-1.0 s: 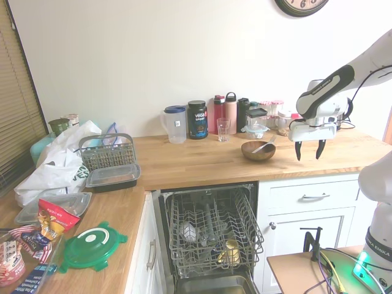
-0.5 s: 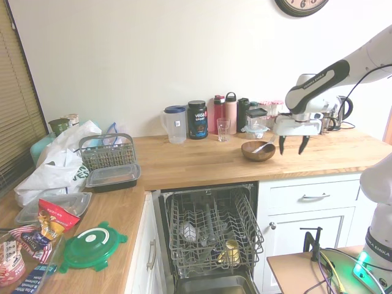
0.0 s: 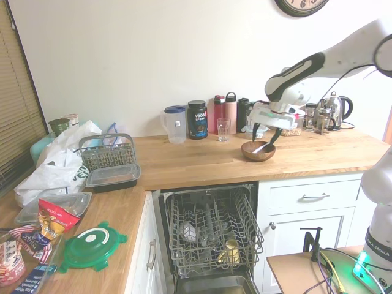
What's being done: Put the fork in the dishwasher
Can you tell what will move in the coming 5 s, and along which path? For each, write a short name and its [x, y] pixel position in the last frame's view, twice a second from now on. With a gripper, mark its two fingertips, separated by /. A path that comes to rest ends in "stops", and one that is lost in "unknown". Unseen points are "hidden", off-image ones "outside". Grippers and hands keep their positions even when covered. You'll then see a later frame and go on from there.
silver fork: [265, 145] [265, 145] [265, 145] [264, 145] [262, 145] [258, 142] [248, 137] [228, 159] [211, 183] [202, 196] [197, 203]
robot gripper: [253, 142]/[270, 146] [250, 144]/[268, 146] [249, 146]/[267, 148] [250, 147]/[265, 149] [253, 149]/[261, 150] [254, 148]/[259, 148] [246, 142]/[251, 142] [225, 162]/[231, 162] [209, 186]/[214, 185] [199, 196]/[204, 195] [194, 202]/[198, 202]

